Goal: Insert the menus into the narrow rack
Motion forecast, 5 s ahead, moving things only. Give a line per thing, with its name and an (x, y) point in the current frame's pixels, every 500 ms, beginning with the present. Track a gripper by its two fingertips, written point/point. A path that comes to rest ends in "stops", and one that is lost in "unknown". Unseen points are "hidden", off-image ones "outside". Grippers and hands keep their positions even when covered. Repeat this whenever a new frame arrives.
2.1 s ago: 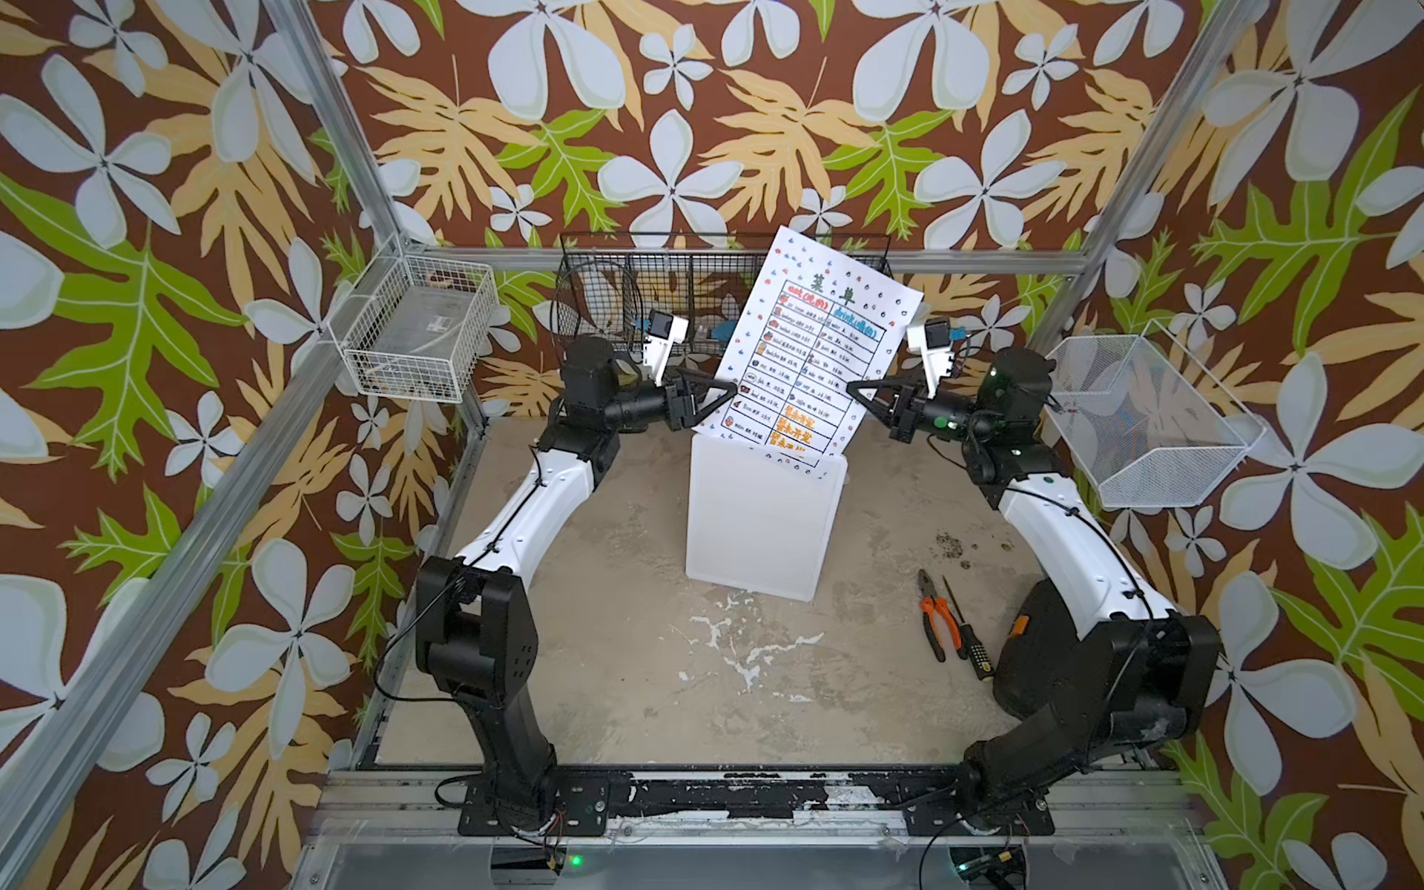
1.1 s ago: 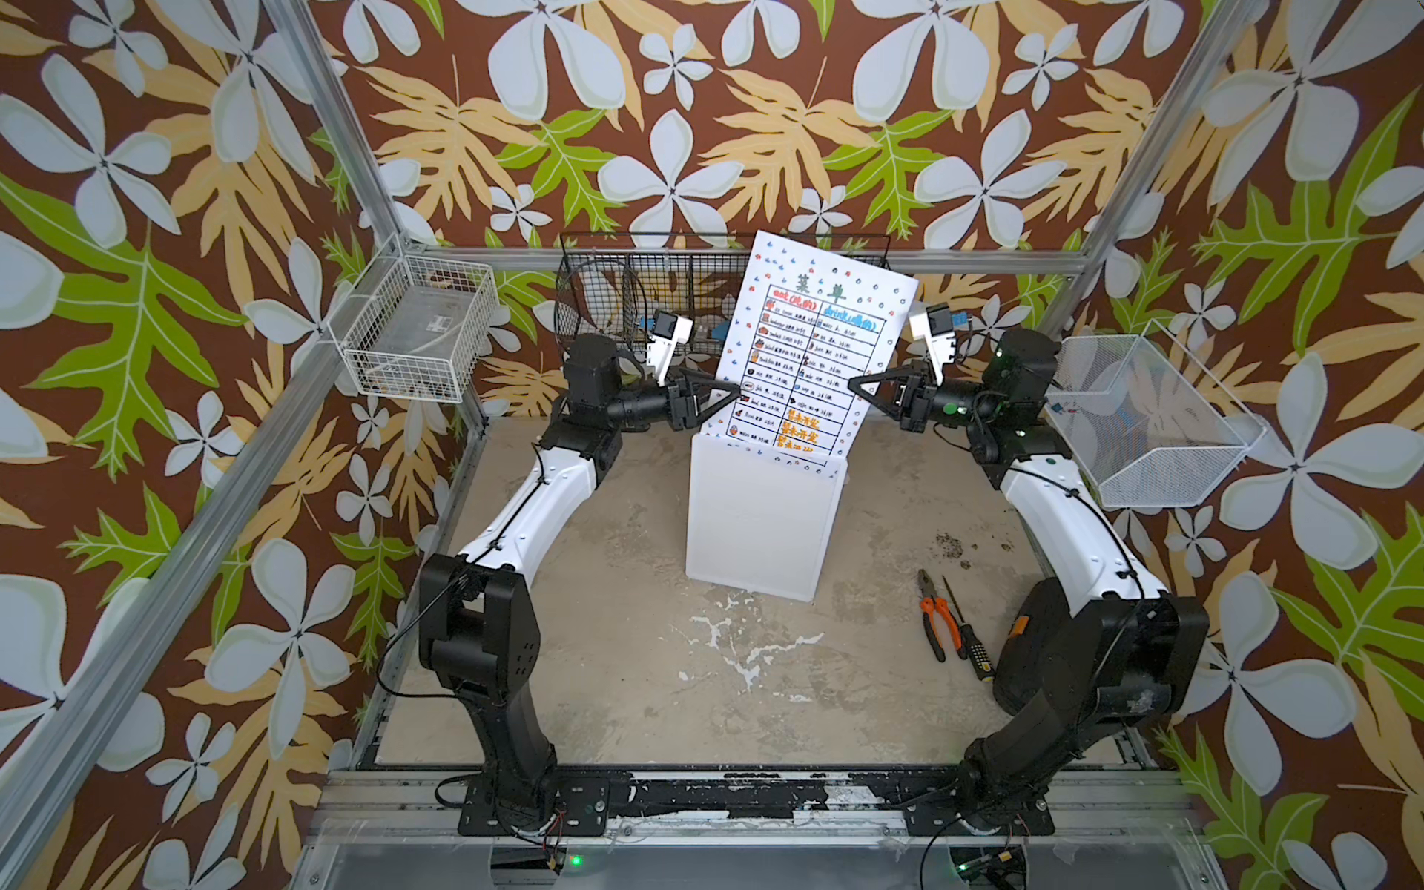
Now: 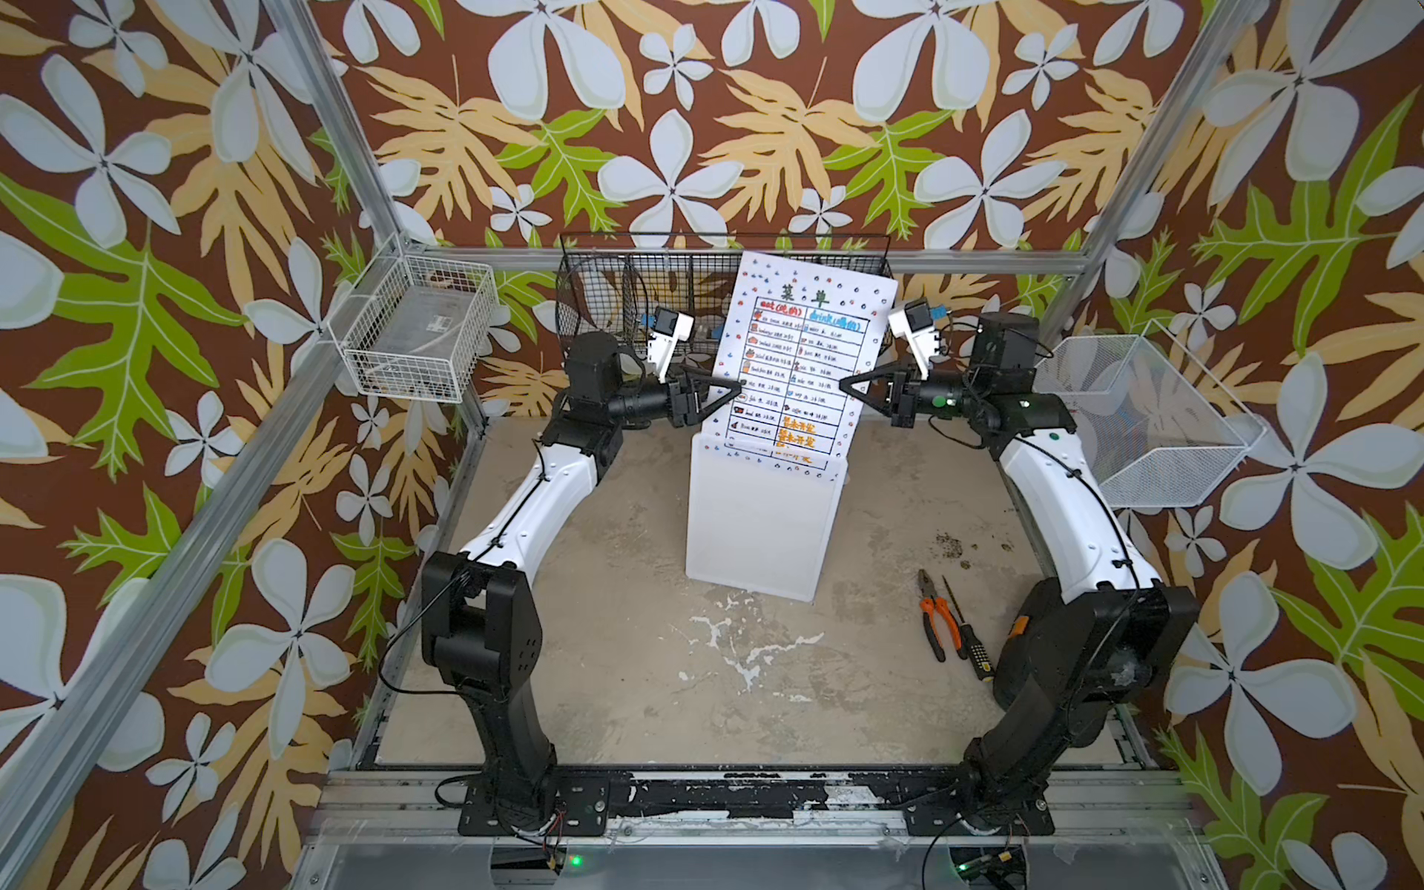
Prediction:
white dotted menu card: (792, 367) (787, 372) (784, 379) (782, 387) (781, 395) (779, 398) (778, 406) (776, 419) (773, 432) (769, 443) (768, 456)

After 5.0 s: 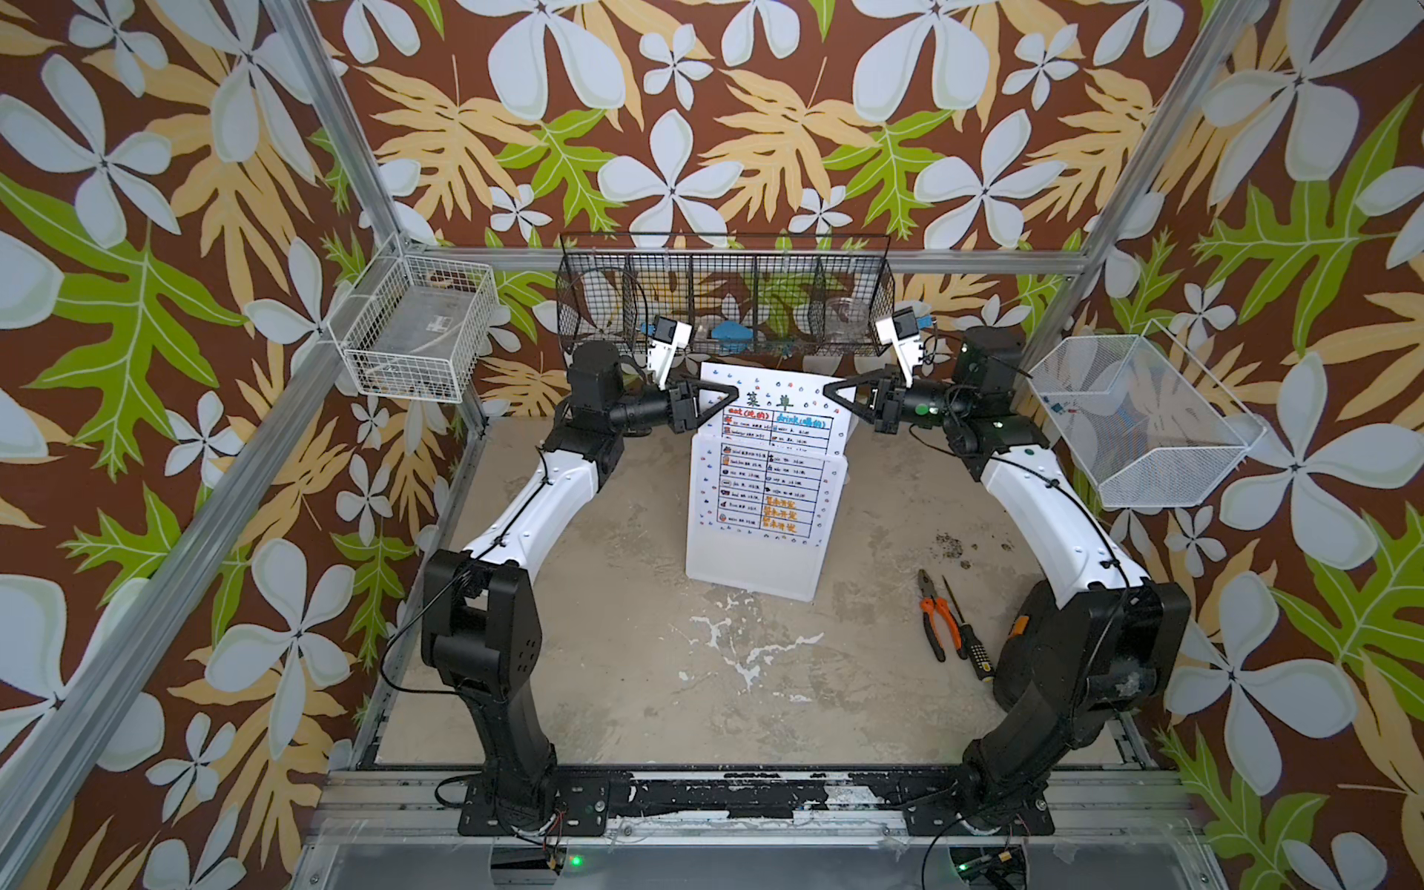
white dotted menu card: (768, 456) (768, 456) (768, 464) (768, 469) (768, 472) (768, 472) (767, 474) (766, 477) (765, 484) (764, 493) (763, 500)
robot's right gripper: (824, 390)/(824, 389) (825, 385)/(825, 384) (824, 396)/(825, 394) (824, 374)/(830, 368) (803, 356)/(816, 349) (781, 361)/(796, 352) (777, 381)/(791, 372) (773, 383)/(787, 374) (771, 397)/(785, 388) (770, 409)/(782, 400) (768, 420)/(781, 411)

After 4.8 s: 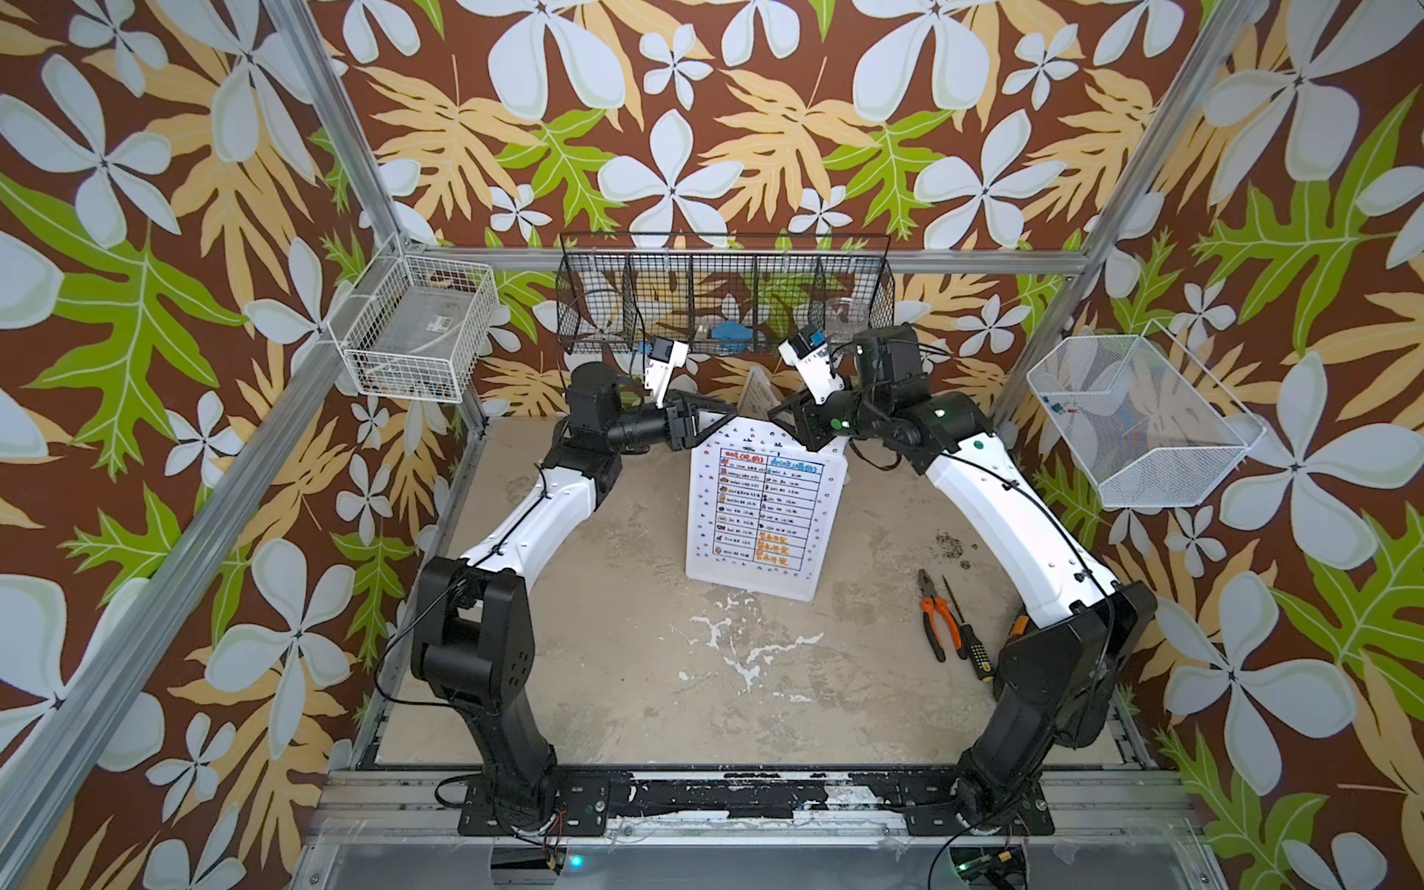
robot's left gripper: (726, 405)/(736, 411) (726, 408)/(735, 415) (725, 410)/(735, 417) (725, 411)/(735, 418) (724, 414)/(734, 421) (720, 414)/(735, 423) (714, 414)/(735, 425) (665, 420)/(707, 434) (573, 503)/(630, 501) (522, 538)/(580, 528) (533, 557)/(589, 550)
robot's right gripper: (769, 416)/(781, 407) (768, 424)/(780, 416) (767, 409)/(780, 400) (766, 423)/(779, 414) (765, 432)/(778, 424) (764, 438)/(776, 430) (762, 435)/(775, 426) (794, 448)/(825, 426) (862, 523)/(918, 508) (915, 534)/(974, 538) (916, 535)/(968, 539)

